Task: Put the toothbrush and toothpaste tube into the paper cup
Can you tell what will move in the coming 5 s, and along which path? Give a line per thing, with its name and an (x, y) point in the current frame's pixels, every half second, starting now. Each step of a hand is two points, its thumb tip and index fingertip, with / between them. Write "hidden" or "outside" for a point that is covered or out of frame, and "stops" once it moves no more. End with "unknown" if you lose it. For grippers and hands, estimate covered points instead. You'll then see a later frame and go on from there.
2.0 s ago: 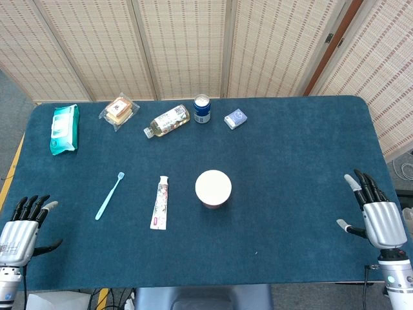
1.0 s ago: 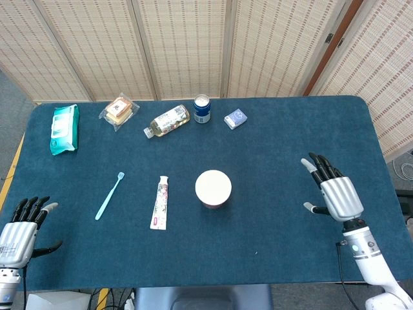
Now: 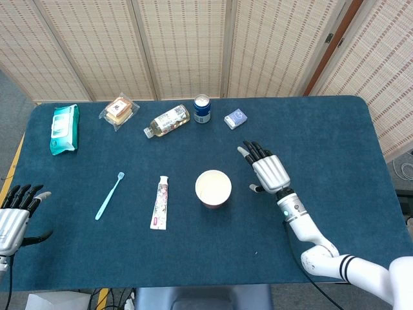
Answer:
paper cup: (213, 189) (213, 189) (205, 190) (194, 192) stops
left robot hand: (52, 231)/(50, 193) (42, 232)/(38, 194) (37, 233)/(33, 194) (36, 234)/(32, 195) (42, 236)/(39, 197) (61, 239)/(64, 201) (79, 238)/(85, 200) (86, 234)/(93, 192) (99, 229)/(108, 187) (105, 220)/(112, 179) (107, 217)/(113, 178)
right robot hand: (250, 186)/(238, 148) (234, 190)/(219, 153) (222, 194)/(205, 157) (212, 196)/(196, 161) (215, 200)/(198, 163) (246, 207)/(227, 167) (286, 211)/(268, 168) (317, 211)/(307, 166) (326, 211)/(320, 164) stops

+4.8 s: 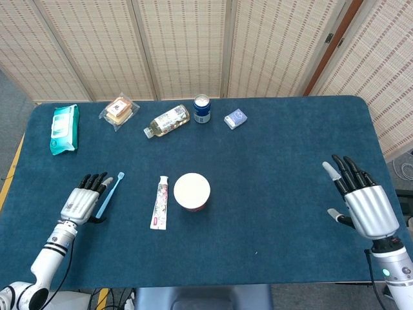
left robot hand: (106, 218)/(113, 178) (107, 217)/(114, 178) (105, 216)/(111, 178) (104, 215)/(110, 177) (104, 216)/(110, 177) (101, 211)/(105, 172) (103, 211)/(108, 172) (103, 214)/(108, 175) (100, 211)/(105, 172) (99, 206)/(102, 168) (101, 198)/(104, 160)

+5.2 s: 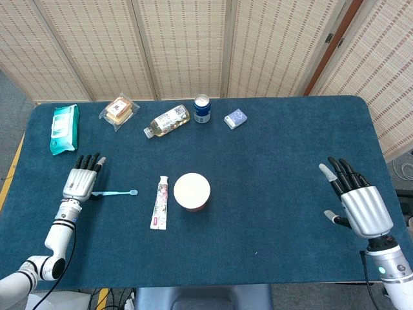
left robot hand: (103, 195)/(105, 158) (108, 203)/(113, 167) (108, 204)/(108, 184) (109, 200)/(110, 185) (110, 200)/(110, 189) (107, 198)/(106, 191) (109, 196)/(107, 192) (110, 196)/(110, 186) (110, 196)/(117, 169) (110, 198)/(116, 174) (110, 197)/(112, 186)

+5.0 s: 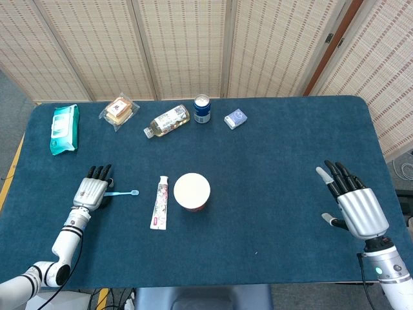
light blue toothbrush: (114, 194) (114, 195) (114, 194) (116, 190) (122, 184) (152, 190) (179, 186) (193, 178) (199, 178) (200, 182) (199, 186)
left robot hand: (110, 197)/(112, 186) (110, 198)/(108, 192) (110, 197)/(108, 192) (111, 195)/(109, 189) (119, 190)/(117, 184) (148, 198)/(146, 190) (174, 195)/(173, 188) (189, 188)/(188, 181) (195, 187)/(194, 180) (197, 190)/(196, 183) (196, 192)/(199, 175)
right robot hand: (323, 214)/(317, 168) (323, 214)/(317, 168) (323, 214)/(317, 168) (323, 215)/(318, 168) (325, 216)/(321, 168) (332, 216)/(330, 168) (340, 217)/(343, 168) (347, 217)/(352, 169) (351, 218)/(357, 169) (353, 218)/(360, 169) (353, 218)/(361, 169)

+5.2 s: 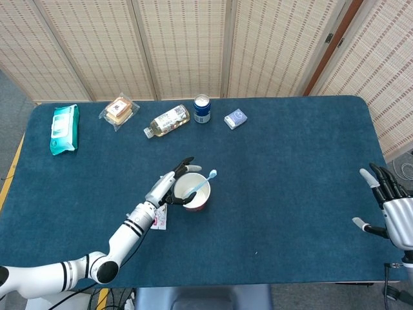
toothpaste tube: (161, 204) (161, 204) (161, 204) (161, 204) (161, 204) (161, 204) (161, 204) (161, 204) (160, 204) (159, 203) (155, 198)
left robot hand: (196, 192)/(201, 169) (171, 204)/(176, 168) (148, 216)/(153, 170) (150, 220)/(156, 177) (163, 217)/(164, 176) (167, 216)/(166, 175) (171, 216)/(170, 177) (171, 216)/(171, 177) (169, 215)/(169, 176) (166, 214)/(167, 174) (158, 208)/(158, 169)

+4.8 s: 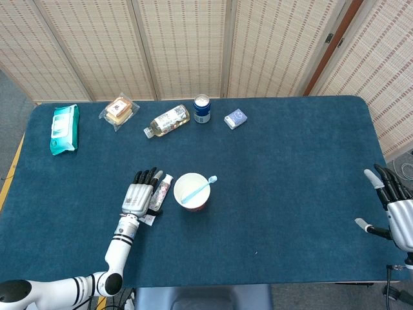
toothpaste tube: (157, 200) (152, 194) (148, 190) stops
left robot hand: (162, 211)/(162, 171) (152, 204)/(151, 165) (145, 198)/(143, 158) (146, 203)/(147, 162) (144, 206)/(149, 165) (141, 203)/(148, 168) (142, 203)/(147, 173) (143, 205)/(146, 179) (147, 204)/(149, 183) (150, 200)/(149, 184) (150, 200)/(148, 185)
right robot hand: (356, 220)/(365, 170) (354, 220)/(363, 170) (353, 220)/(361, 170) (354, 217)/(363, 167) (360, 211)/(369, 160) (364, 205)/(374, 153) (363, 206)/(374, 154) (363, 215)/(374, 163) (361, 221)/(369, 170) (358, 222)/(365, 171) (357, 223)/(363, 172)

